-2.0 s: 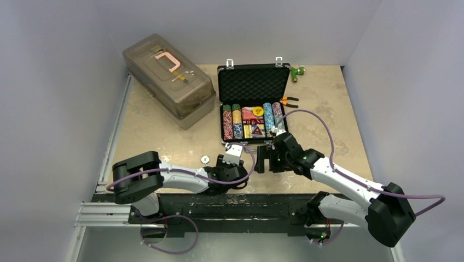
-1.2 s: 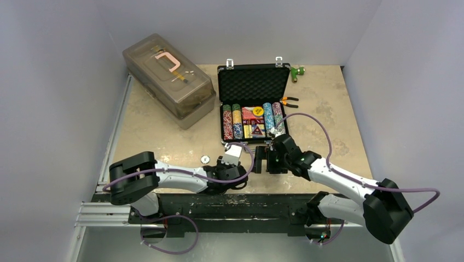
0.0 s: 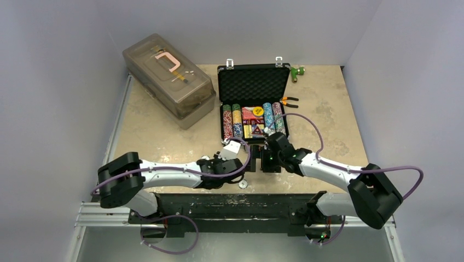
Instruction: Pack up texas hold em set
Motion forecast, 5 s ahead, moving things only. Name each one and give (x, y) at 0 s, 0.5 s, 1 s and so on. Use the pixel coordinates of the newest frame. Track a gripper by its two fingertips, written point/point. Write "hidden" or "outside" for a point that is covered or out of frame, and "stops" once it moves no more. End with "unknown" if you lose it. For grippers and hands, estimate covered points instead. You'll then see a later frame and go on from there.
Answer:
robot's left gripper: (221, 168)/(226, 170) (203, 165)/(224, 166) (193, 169)/(214, 170) (192, 170)/(212, 171) (191, 170)/(212, 172) (192, 172)/(211, 168) (202, 170)/(217, 164) (211, 165)/(221, 157) (216, 164)/(223, 158) (222, 163)/(226, 158) (224, 164)/(227, 160)
robot's right gripper: (244, 170)/(261, 171) (241, 184)/(257, 179) (236, 188)/(246, 183) (235, 187)/(244, 183) (237, 185)/(243, 182) (235, 180)/(241, 177) (236, 170)/(242, 168) (234, 167)/(239, 164) (231, 165)/(235, 162) (227, 166)/(231, 162) (225, 166)/(229, 162)

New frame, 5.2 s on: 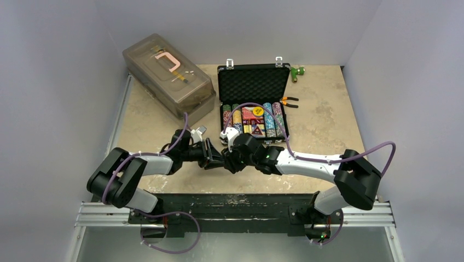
white and blue poker chip: hidden hidden hidden hidden (231, 144) hidden hidden (260, 114) (262, 112) (265, 114) hidden
robot's left gripper: (225, 164)/(227, 161) (227, 163)/(228, 161) (227, 162)/(227, 162) (224, 161)/(224, 161) (230, 141)/(230, 141) (241, 134)/(241, 134) (239, 139)/(239, 139) (240, 136)/(240, 136) (242, 133)/(242, 133) (241, 134)/(241, 136) (228, 126)/(235, 136)
robot's right gripper: (225, 166)/(229, 162) (223, 165)/(227, 161) (222, 165)/(227, 161) (218, 165)/(229, 156) (257, 153)/(274, 151) (266, 157)/(284, 156) stops

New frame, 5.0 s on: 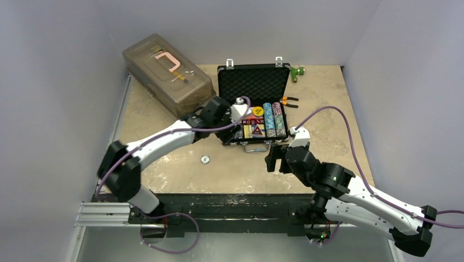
white and blue poker chip: (205, 159) hidden hidden hidden hidden (220, 158) (220, 158) (220, 158) hidden hidden hidden
robot's left gripper: (226, 126)/(234, 136) (199, 161)/(210, 158) (195, 163)/(208, 159) (201, 159)/(210, 156) (202, 158)/(208, 156) (202, 157)/(207, 156) (201, 159)/(214, 156) (187, 159)/(206, 155) (175, 165)/(194, 160) (175, 165)/(193, 161) (174, 169)/(193, 164)
robot's right gripper: (265, 158)/(284, 156) (264, 159)/(284, 157) (264, 159)/(283, 156) (263, 159)/(283, 157) (263, 159)/(282, 157) (257, 164)/(276, 161) (246, 168)/(266, 164) (218, 165)/(233, 158) (215, 162)/(224, 159) (215, 160)/(223, 156) (215, 159)/(222, 156)

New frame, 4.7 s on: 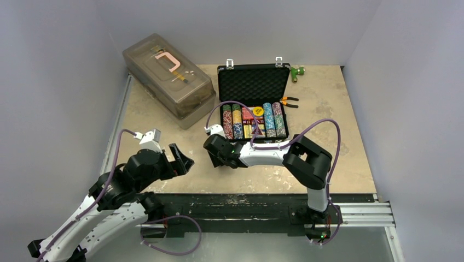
robot's left gripper: (174, 166)/(193, 162) (174, 169)/(193, 164) (179, 171)/(197, 166) (184, 169)/(201, 161) (203, 165)/(214, 157) (215, 157)/(221, 151) (225, 156)/(230, 152) (231, 157)/(233, 155) (230, 151)/(230, 151) (241, 139)/(241, 139) (242, 135)/(242, 135)
robot's right gripper: (215, 159)/(222, 156) (216, 158)/(221, 156) (218, 159)/(223, 156) (223, 157)/(228, 154) (228, 159)/(233, 155) (227, 158)/(232, 155) (227, 159)/(232, 155) (228, 159)/(232, 155) (232, 158)/(247, 148) (256, 159)/(275, 155) (261, 162)/(280, 158)

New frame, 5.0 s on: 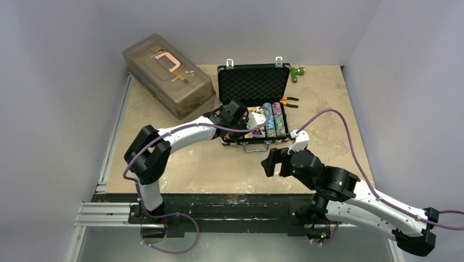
robot's left gripper: (242, 135)/(242, 135) (240, 135)/(240, 135) (238, 128)/(241, 136) (224, 119)/(231, 127) (175, 115)/(192, 118) (175, 119)/(190, 124) stops
robot's right gripper: (261, 162)/(280, 158) (261, 162)/(280, 158) (260, 162)/(280, 159) (257, 163)/(278, 159) (243, 145)/(253, 146) (239, 138)/(243, 139) (238, 138)/(241, 138) (235, 135)/(239, 136) (236, 134)/(239, 134) (237, 124)/(247, 124) (272, 70)/(288, 80)

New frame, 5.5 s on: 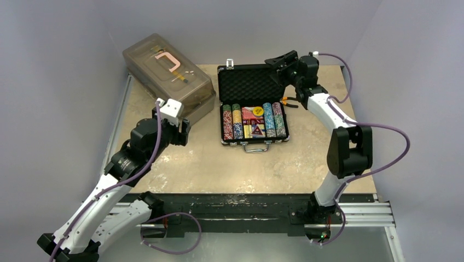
black poker case: (254, 105) (254, 105) (254, 113) (254, 116) (254, 120) stops
robot's left gripper: (174, 120)/(189, 126) (174, 120)/(189, 126) (174, 120)/(189, 126) (175, 120)/(190, 127) (177, 121)/(191, 127) (221, 130)/(229, 137) (252, 124)/(260, 129) (252, 130)/(258, 133) (249, 132)/(256, 134) stops
robot's right gripper: (266, 61)/(270, 73) (267, 67)/(267, 68) (271, 83)/(271, 84) (277, 112)/(277, 117) (276, 132)/(280, 141) (276, 142)/(287, 150) (279, 139)/(288, 143) (280, 140)/(284, 142) (281, 139)/(285, 141) (279, 144)/(281, 145) (278, 145)/(281, 147)

